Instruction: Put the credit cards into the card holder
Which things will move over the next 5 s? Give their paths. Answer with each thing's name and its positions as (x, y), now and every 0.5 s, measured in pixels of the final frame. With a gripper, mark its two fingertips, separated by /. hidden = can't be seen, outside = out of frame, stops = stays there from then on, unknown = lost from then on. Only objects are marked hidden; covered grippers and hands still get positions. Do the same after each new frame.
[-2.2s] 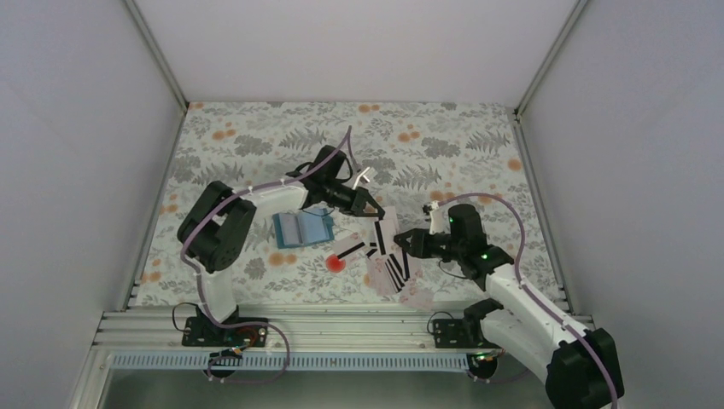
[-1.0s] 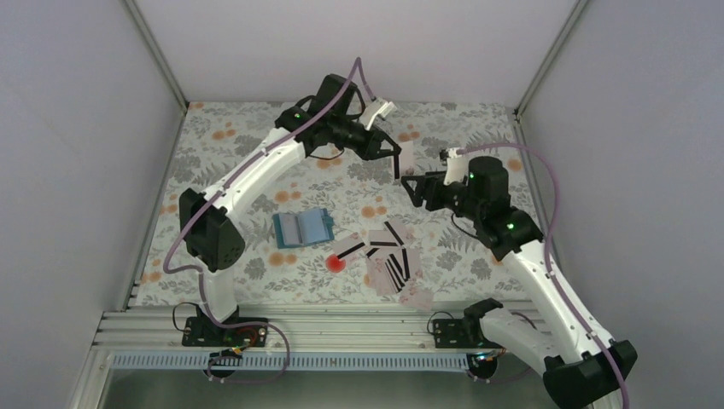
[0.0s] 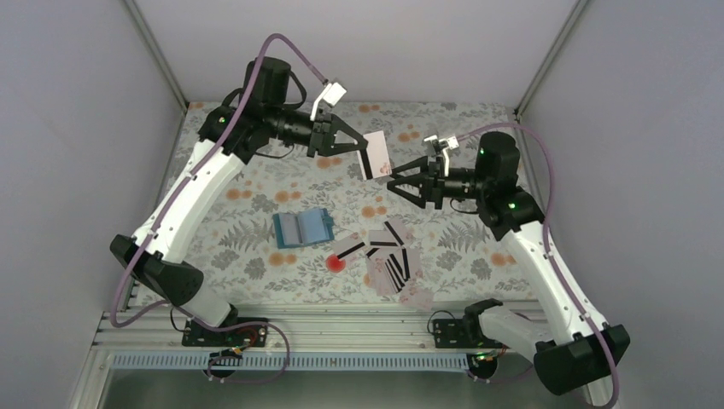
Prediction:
pale pink card with black stripe: (374, 155) (376, 161) (377, 159) (375, 145) (368, 135) (341, 143) (316, 163) (293, 201) (292, 217) (293, 225) (294, 230)
robot's left gripper: (366, 143)/(366, 144) (371, 151)/(371, 152) (371, 144)/(373, 155) (360, 134)/(363, 144) (364, 130)/(364, 131) (359, 133)/(359, 133) (298, 171)/(298, 171) (287, 199)/(287, 199) (288, 215)/(288, 215) (288, 222)/(289, 222) (289, 228)/(290, 228)
robot's right gripper: (389, 185)/(391, 173) (382, 176)/(381, 170) (379, 176)/(378, 175) (379, 148)/(379, 147) (374, 145)/(374, 144) (372, 150)/(374, 132) (364, 163)/(380, 157) (355, 186)/(371, 186) (331, 210)/(339, 208) (326, 215)/(332, 214) (324, 215)/(329, 215)

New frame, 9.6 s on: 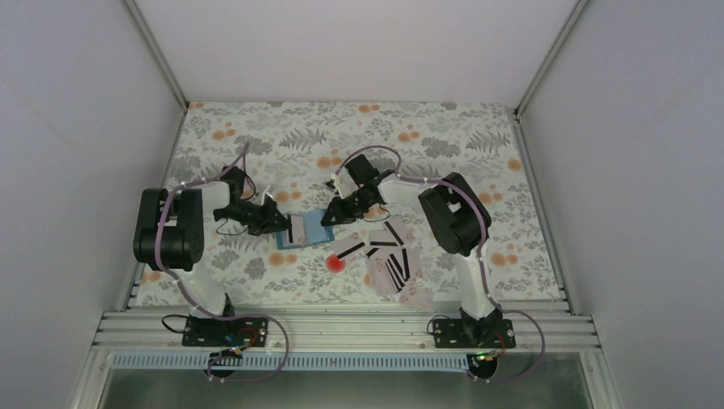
pale pink card with black stripe: (295, 229) (299, 230) (300, 229) (301, 227) (304, 227) (308, 227) stops
robot's left gripper: (291, 227)/(291, 226) (294, 228)/(294, 228) (295, 224)/(296, 224) (296, 225)/(296, 225) (301, 225)/(301, 225) (303, 226)/(305, 225) (303, 226)/(310, 223) (304, 225)/(313, 223) (303, 227)/(319, 223) (302, 232)/(321, 228) (303, 238)/(329, 231)

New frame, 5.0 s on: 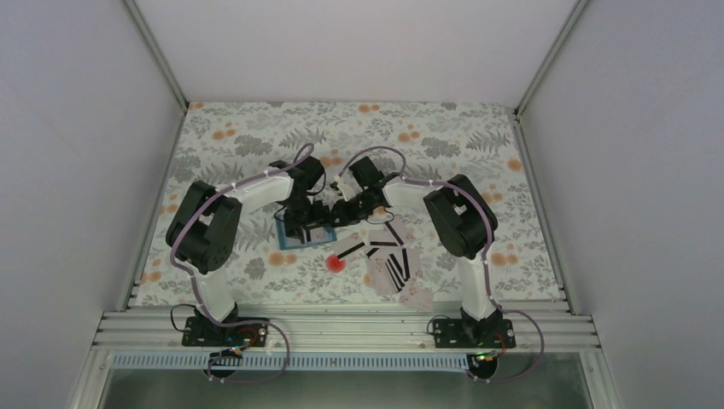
robot's left gripper: (303, 237)/(329, 231) (312, 237)/(336, 232) (319, 231)/(340, 228) (319, 222)/(335, 221) (314, 229)/(318, 229) (308, 233)/(310, 233) (310, 234)/(311, 234) (310, 234)/(312, 234) (311, 227)/(312, 227) (299, 218)/(300, 217) (285, 212)/(286, 212)
robot's right gripper: (326, 225)/(329, 225) (331, 223)/(335, 223) (335, 218)/(338, 217) (335, 215)/(340, 214) (333, 217)/(341, 216) (334, 224)/(342, 223) (330, 225)/(337, 225) (327, 226)/(335, 225) (321, 226)/(328, 225) (313, 223)/(320, 222) (296, 232)/(303, 230)

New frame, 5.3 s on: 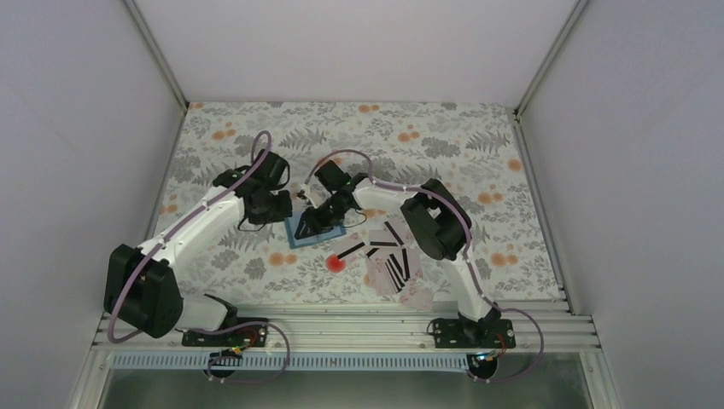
robot's left gripper: (281, 214)/(282, 214) (281, 214)/(281, 214) (293, 218)/(294, 218) (324, 212)/(329, 212) (335, 214)/(355, 218) (341, 208)/(362, 228) (370, 217)/(374, 243) (376, 227)/(379, 252) stops
robot's right gripper: (296, 237)/(303, 236) (303, 220)/(310, 218) (359, 202)/(368, 199) (383, 214)/(399, 210) (386, 222)/(413, 218) (388, 224)/(416, 224) (400, 219)/(429, 222) (404, 227)/(433, 229) stops

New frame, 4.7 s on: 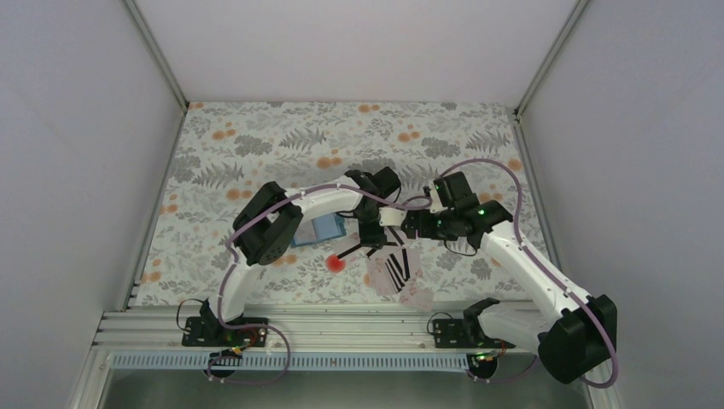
pale pink card with black stripe: (384, 238) (384, 238) (382, 240) (382, 242) (385, 254) (390, 263) (387, 239) (379, 196) (371, 152) (364, 133) (360, 127)
pale pink card with black stripe: (398, 232) (398, 232) (397, 233) (395, 235) (395, 244) (395, 253) (394, 256) stops
robot's left gripper: (378, 228)/(380, 249) (378, 230)/(380, 248) (376, 232)/(378, 250) (374, 229)/(376, 248) (376, 254)/(381, 268) (377, 267)/(383, 274) (387, 269)/(390, 272) (388, 213)/(393, 225) (365, 159)/(379, 171) (337, 140)/(356, 147) (341, 139)/(360, 144)
robot's right gripper: (402, 226)/(430, 228) (401, 227)/(429, 228) (401, 226)/(429, 228) (400, 221)/(427, 223) (396, 218)/(422, 221) (397, 220)/(423, 223) (404, 213)/(431, 218) (419, 188)/(446, 196) (411, 169)/(437, 176) (387, 155)/(406, 160) (366, 134)/(380, 136)

